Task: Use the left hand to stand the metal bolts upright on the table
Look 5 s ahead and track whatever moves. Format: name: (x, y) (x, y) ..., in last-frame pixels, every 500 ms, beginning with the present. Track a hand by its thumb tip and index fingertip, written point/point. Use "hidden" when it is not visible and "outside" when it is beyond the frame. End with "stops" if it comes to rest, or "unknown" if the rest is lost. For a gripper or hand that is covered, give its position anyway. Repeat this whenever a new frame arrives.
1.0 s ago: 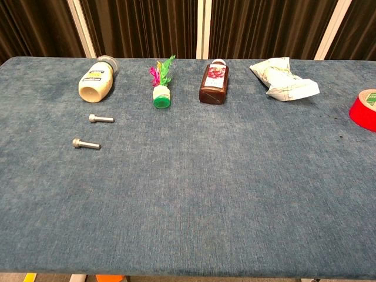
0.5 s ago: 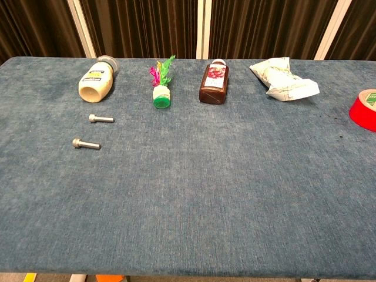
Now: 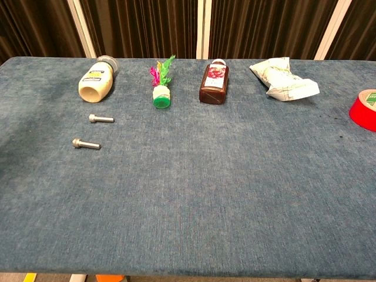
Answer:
silver metal bolt: (101, 119) (101, 119) (101, 119) (101, 119) (102, 118) (107, 116) (124, 111) (133, 112) (136, 114) stops
left white robot hand with black fingers: outside (94, 93)/(110, 75) (105, 115)/(115, 103) (104, 124)/(111, 114) (108, 124)/(112, 117) (112, 121)/(116, 114) (125, 113)/(128, 106) (129, 109)/(132, 103) (134, 111)/(139, 104) (114, 114)/(123, 99) (88, 133)/(95, 125)

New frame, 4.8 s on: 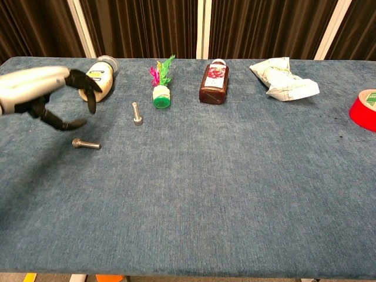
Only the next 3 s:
silver metal bolt: (86, 144) (86, 143) (88, 142) (94, 134) (98, 124) (94, 127) (93, 127)
left white robot hand with black fingers: (86, 122)/(93, 112) (92, 150)/(98, 143) (95, 149)/(100, 142) (98, 136)/(102, 130) (96, 121)/(99, 115) (85, 118)/(92, 107) (73, 109)/(88, 86)

